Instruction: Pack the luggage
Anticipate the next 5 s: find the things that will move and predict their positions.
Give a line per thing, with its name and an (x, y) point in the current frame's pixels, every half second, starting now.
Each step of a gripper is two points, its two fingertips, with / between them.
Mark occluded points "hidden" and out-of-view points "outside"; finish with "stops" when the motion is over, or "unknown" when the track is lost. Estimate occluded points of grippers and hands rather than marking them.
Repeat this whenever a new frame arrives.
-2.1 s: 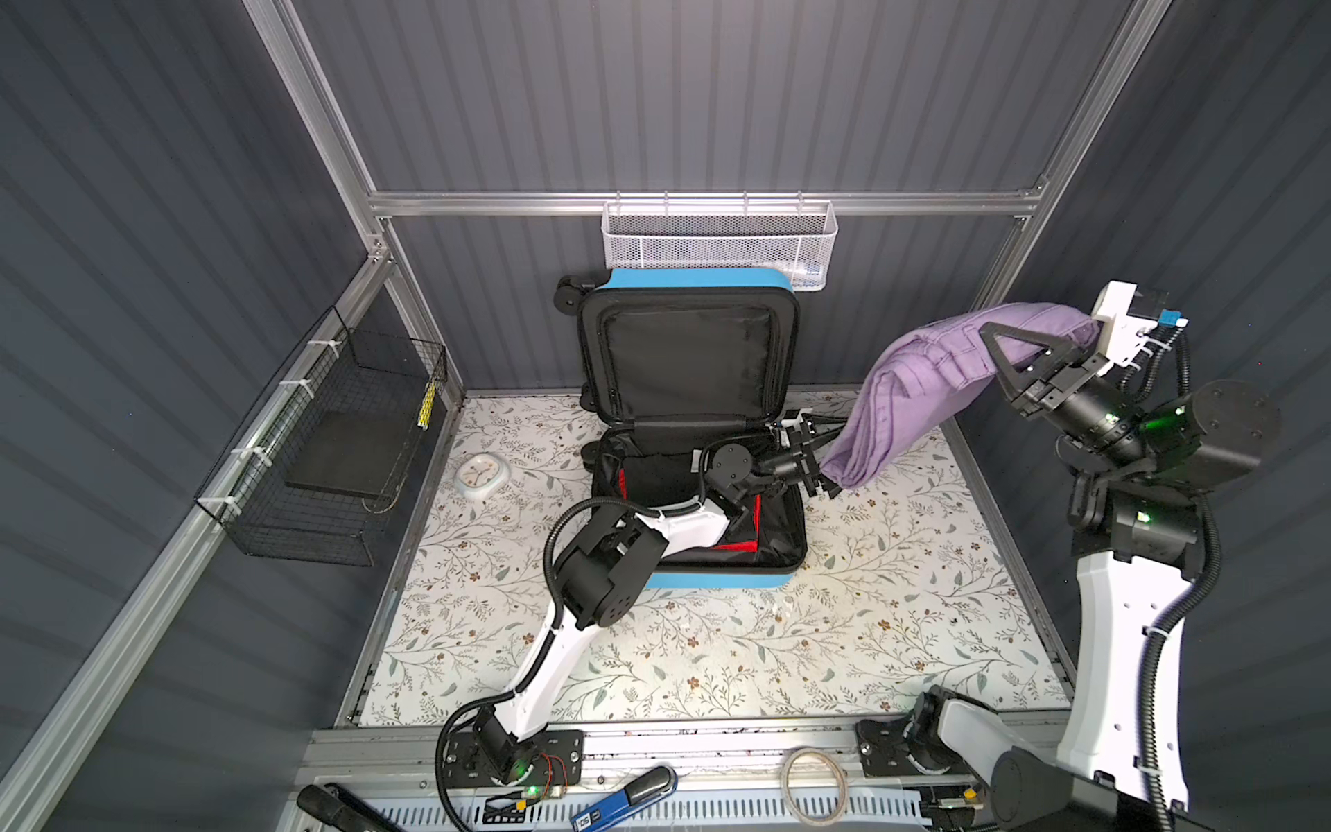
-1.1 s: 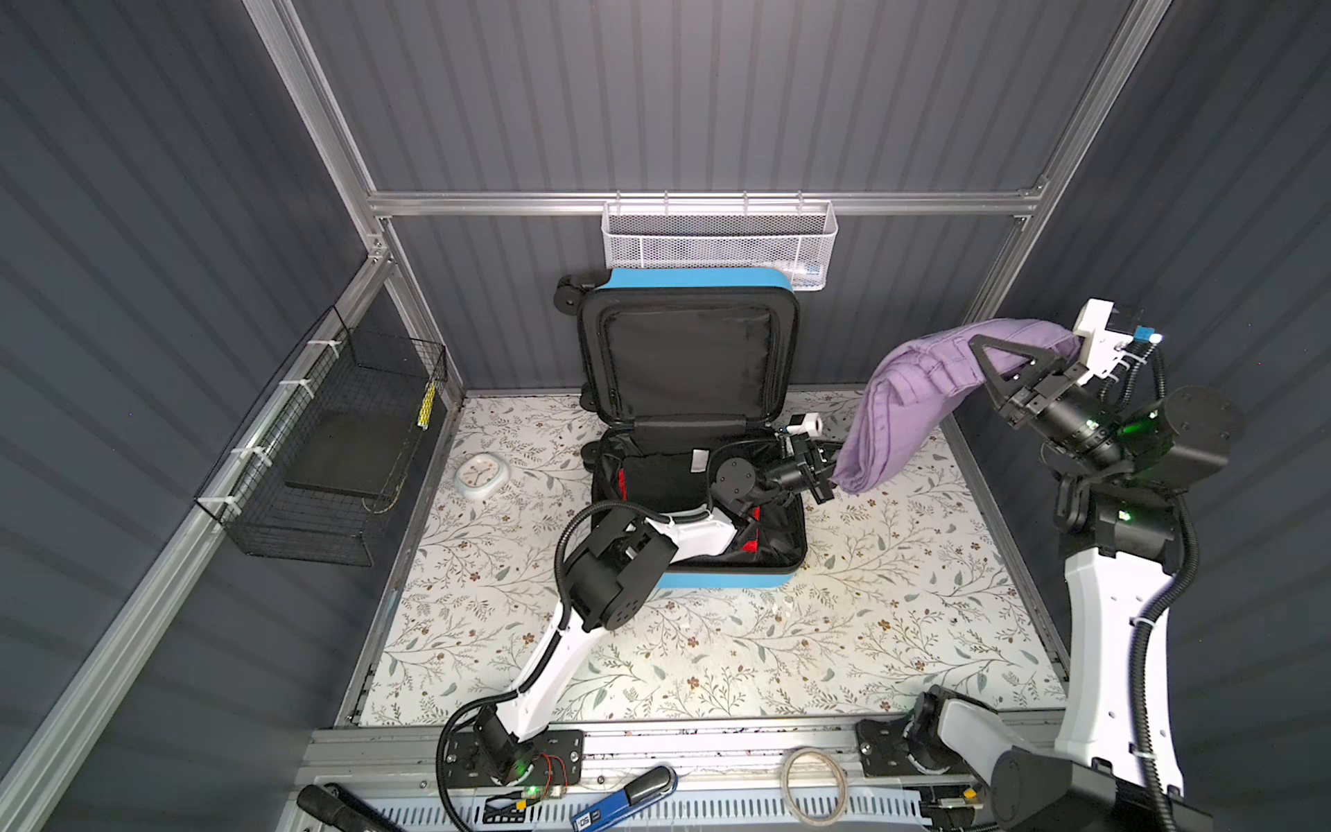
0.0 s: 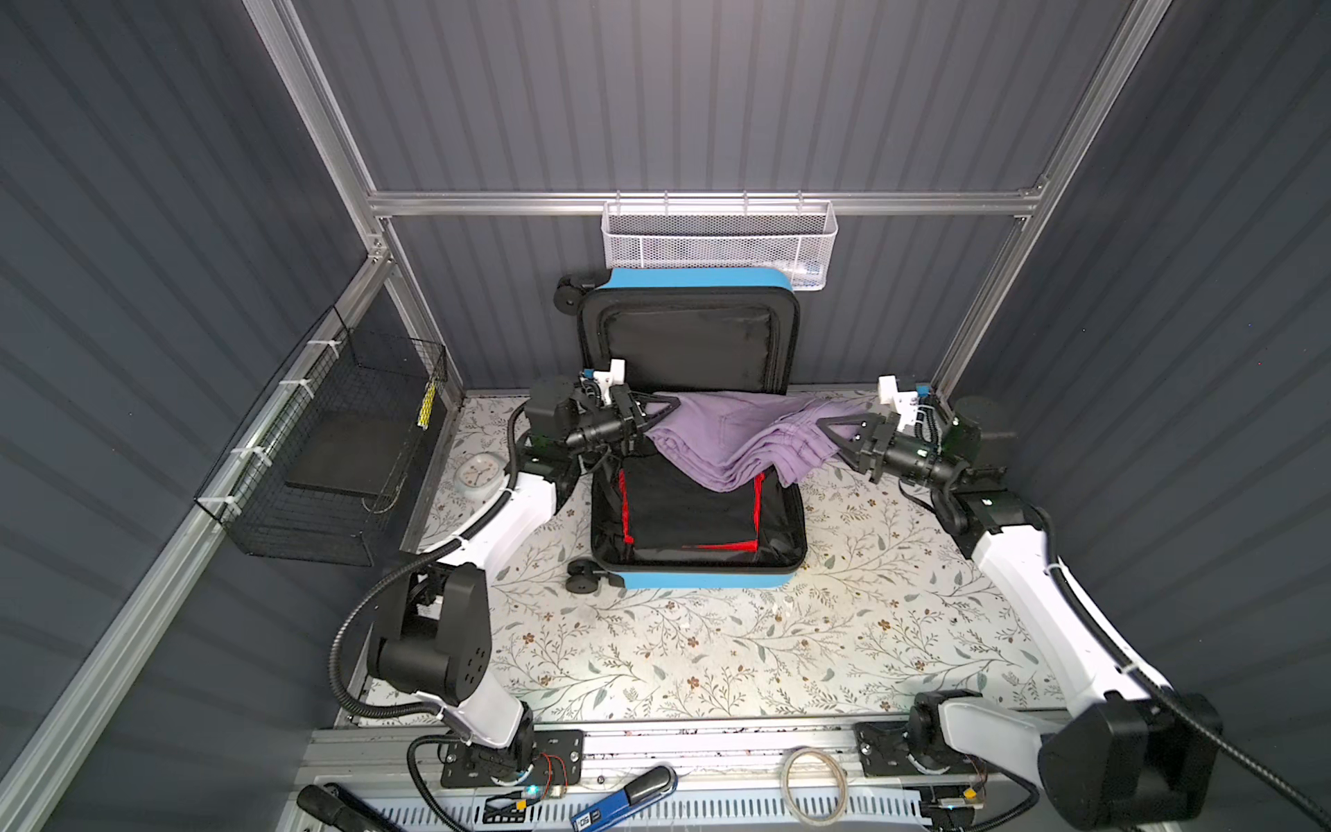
purple folded garment: (745, 435) (706, 440) (699, 458) (698, 477) (697, 493) (697, 499) stops
robot's left gripper: (677, 403)/(677, 401) (634, 419)/(635, 417) (619, 422)/(619, 420) (621, 455)/(622, 453) (633, 491)/(634, 489) (628, 500)/(633, 491) (609, 496)/(634, 467) (625, 448)/(662, 431) (630, 505)/(666, 488) stops
robot's right gripper: (816, 427)/(816, 430) (773, 424)/(774, 428) (748, 422)/(749, 425) (749, 438)/(751, 441) (765, 457)/(770, 470) (773, 471)/(780, 484) (792, 462)/(807, 474) (773, 451)/(790, 461) (748, 460)/(765, 473) (751, 454)/(768, 465) (740, 508)/(757, 519)

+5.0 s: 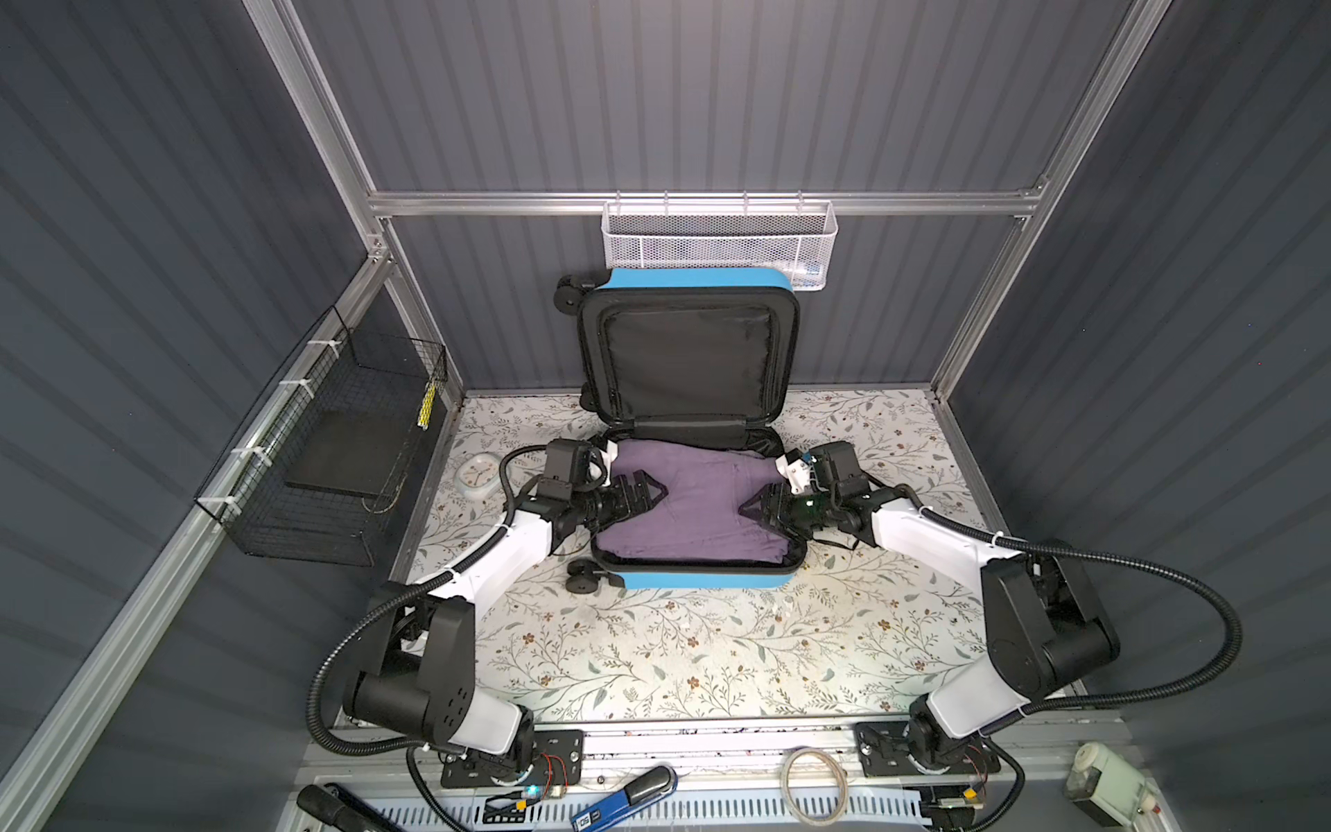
blue hard-shell suitcase: (691, 431) (691, 431) (691, 431) (691, 431) (695, 433) (691, 479) (691, 495) (691, 495) (695, 493) (708, 494) (715, 499)
robot's left gripper: (629, 508)/(665, 491) (625, 451)/(665, 438) (553, 287)/(605, 281) (586, 284)/(626, 283) (596, 314)/(632, 316) (582, 409)/(620, 417) (556, 431)/(603, 424) (579, 443)/(618, 432) (598, 438)/(633, 426) (611, 434)/(647, 419) (686, 460)/(716, 456)
robot's right gripper: (740, 508)/(757, 519) (741, 451)/(760, 461) (796, 396)/(824, 416) (822, 407)/(849, 430) (834, 413)/(861, 438) (847, 433)/(873, 460) (827, 447)/(852, 474) (789, 453)/(811, 479) (777, 449)/(794, 475) (791, 441)/(808, 470) (824, 460)/(845, 491)

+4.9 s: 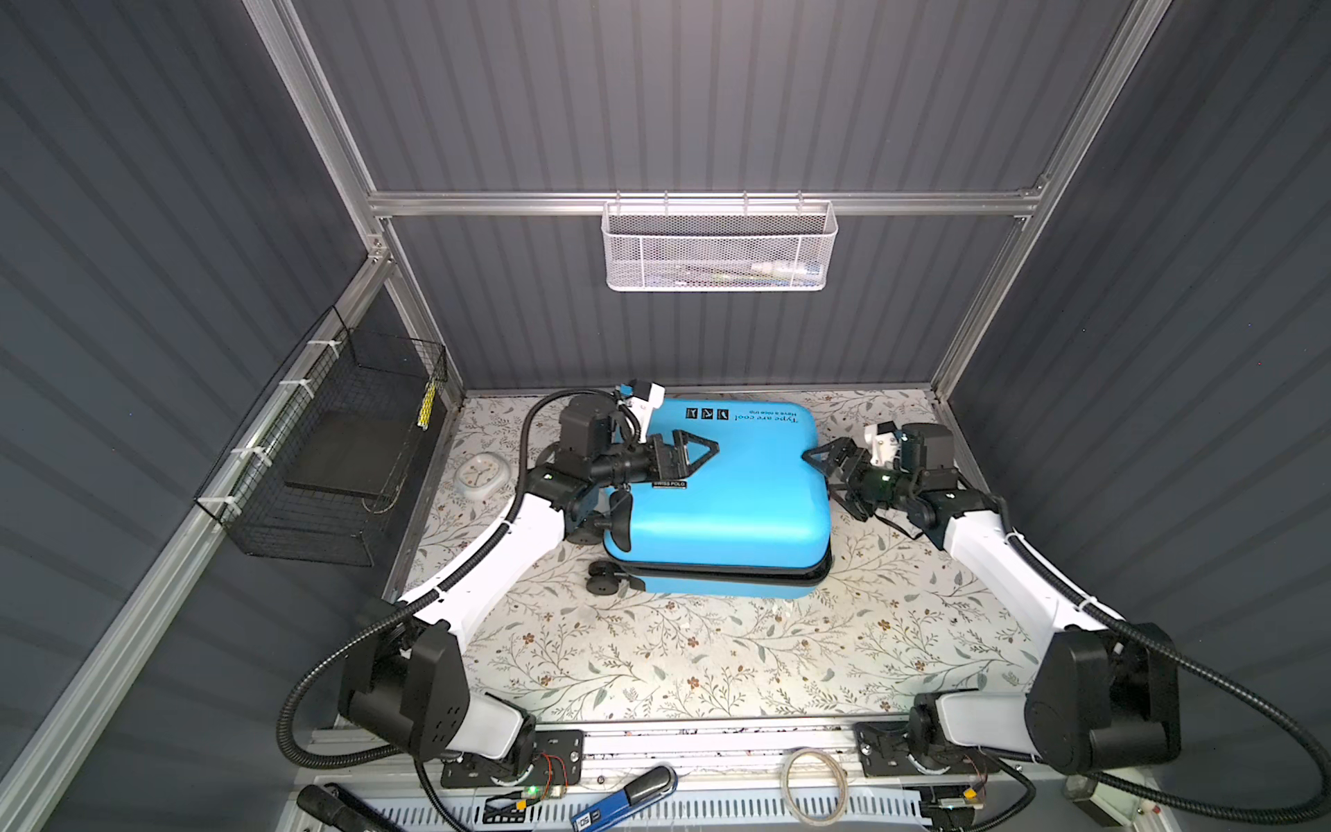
blue hard-shell suitcase: (715, 499) (715, 499) (715, 499) (720, 501) (722, 508) (724, 514) (724, 514) (722, 510) (715, 483) (703, 445) (703, 445)
robot's left gripper: (679, 450)/(711, 444) (662, 451)/(698, 446) (616, 438)/(654, 428) (633, 444)/(671, 436) (620, 465)/(665, 459) (595, 465)/(643, 458) (600, 386)/(643, 381) (624, 383)/(661, 380) (628, 397)/(663, 395) (577, 376)/(618, 369) (596, 399)/(627, 389)
robot's right gripper: (805, 455)/(827, 484) (855, 464)/(868, 492) (844, 493)/(845, 498) (823, 495)/(824, 498) (820, 481)/(822, 488) (850, 470)/(857, 492) (853, 531)/(864, 549) (815, 605)/(818, 609) (805, 515)/(809, 522) (823, 465)/(829, 477) (826, 470)/(839, 492)

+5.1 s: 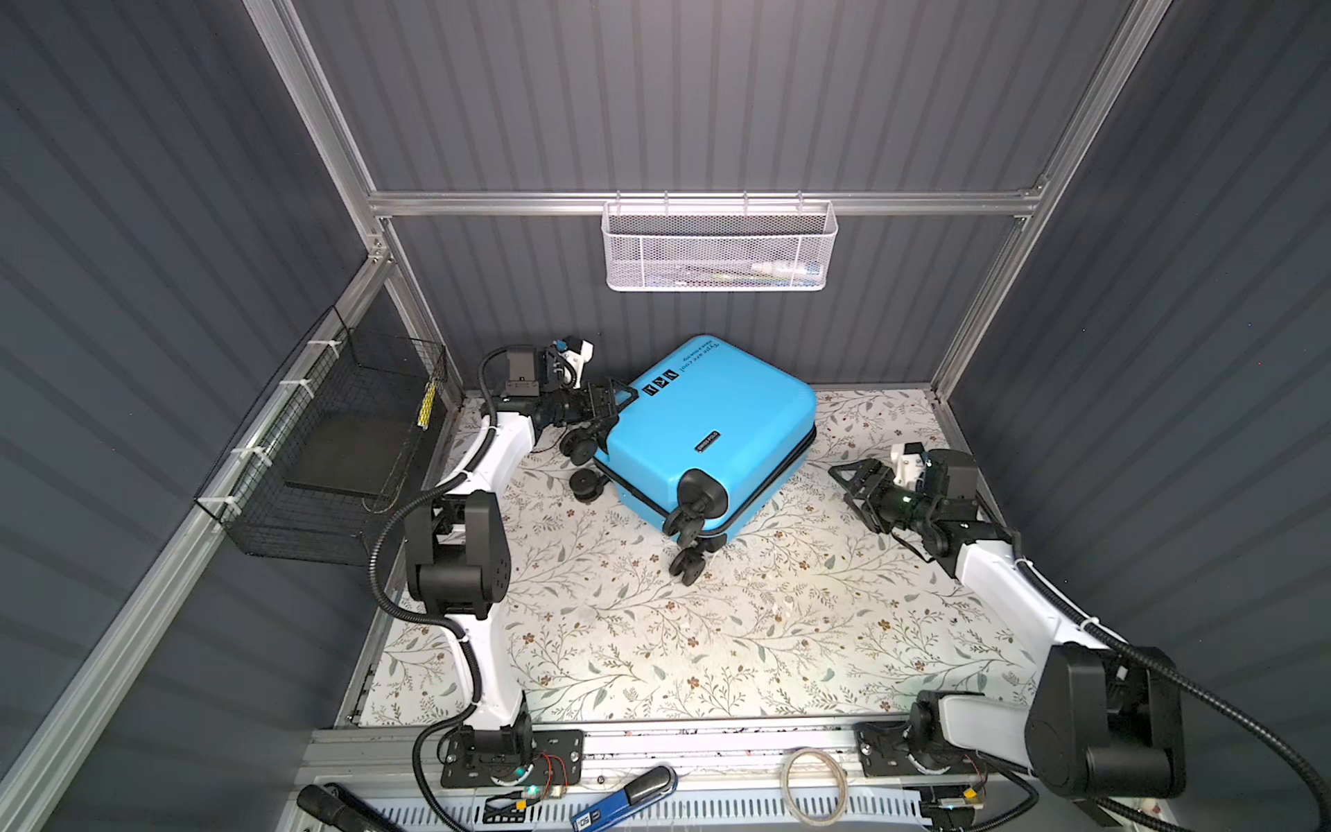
blue hard-shell suitcase: (703, 445) (740, 455) (778, 466) stops
robot's left gripper: (608, 402)/(637, 394) (663, 461)/(694, 459) (640, 447)/(679, 441) (634, 464)/(673, 457) (613, 468)/(655, 460) (610, 475)/(650, 466) (612, 481)/(651, 473) (611, 499)/(650, 491) (614, 520)/(652, 516) (632, 533)/(668, 546) (662, 539)/(684, 552)
robot's right gripper: (831, 470)/(845, 493) (859, 471)/(874, 496) (866, 457)/(884, 482) (851, 459)/(875, 480) (840, 519)/(881, 535) (836, 532)/(867, 541) (841, 532)/(860, 537) stops

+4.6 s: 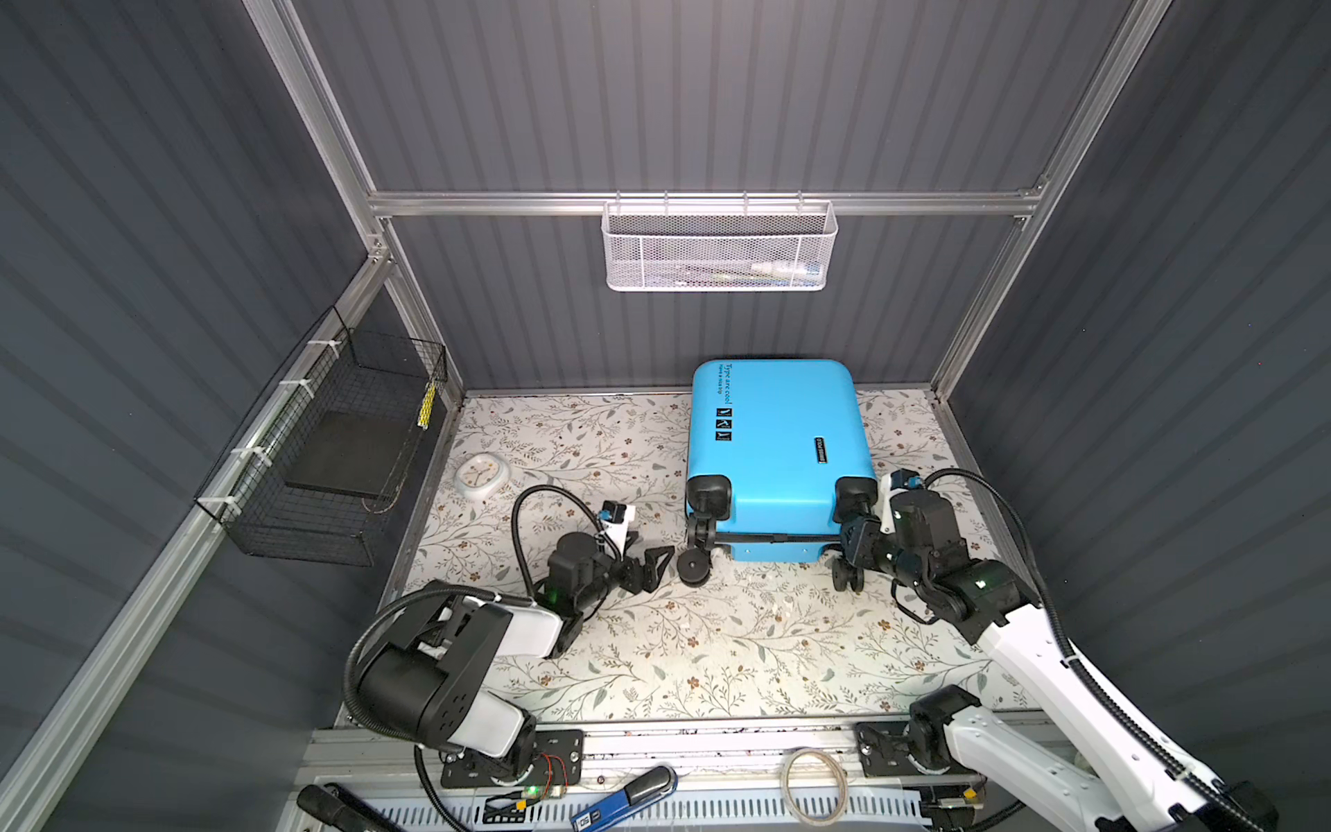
robot's left gripper: (638, 535)/(673, 550) (664, 537)/(684, 549) (675, 527)/(692, 539) (683, 528)/(694, 536) (685, 529)/(693, 534) (683, 527)/(693, 535) (683, 525)/(691, 531) (683, 524)/(692, 530) (691, 527)/(692, 528) (688, 535)/(688, 535) (696, 546)/(696, 547)

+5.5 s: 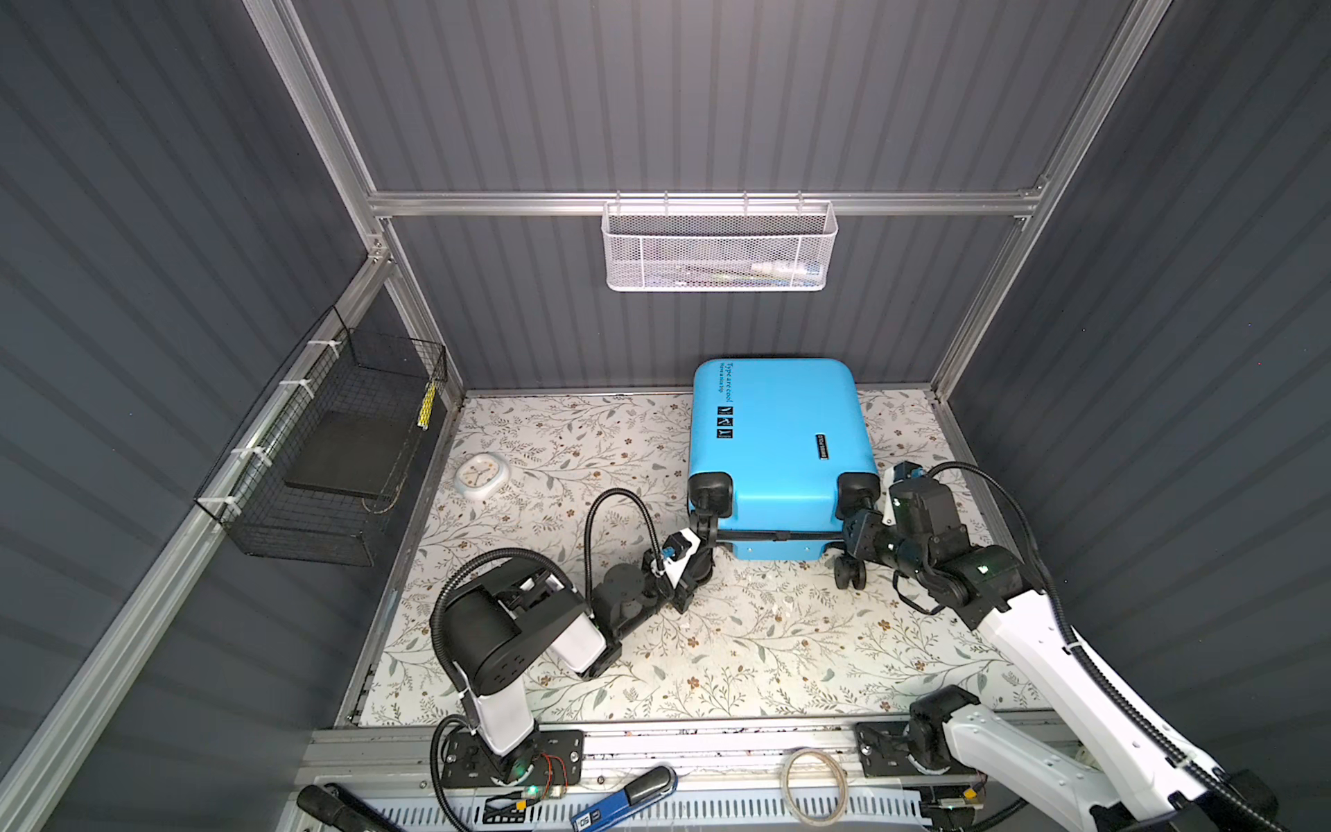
blue hard-shell suitcase: (782, 462) (782, 462) (781, 465) (780, 466) (779, 466) (778, 466) (778, 466) (778, 466) (776, 466) (753, 464) (734, 462)
robot's left gripper: (707, 550)/(708, 551) (744, 553)/(745, 553) (795, 554)/(795, 554) (849, 550)/(850, 551) (857, 550)/(863, 557) (815, 564)/(845, 605) (796, 517)/(843, 569) (733, 445)/(792, 476) (716, 458)/(771, 487) (716, 492)/(767, 521) (678, 529)/(727, 559)
robot's right gripper: (845, 520)/(865, 526) (845, 520)/(864, 526) (842, 524)/(862, 530) (841, 524)/(860, 530) (839, 524)/(858, 530) (840, 524)/(859, 530) (890, 466)/(927, 486) (904, 483)/(919, 503) (865, 488)/(878, 505) (811, 511)/(826, 524) (823, 529)/(844, 545)

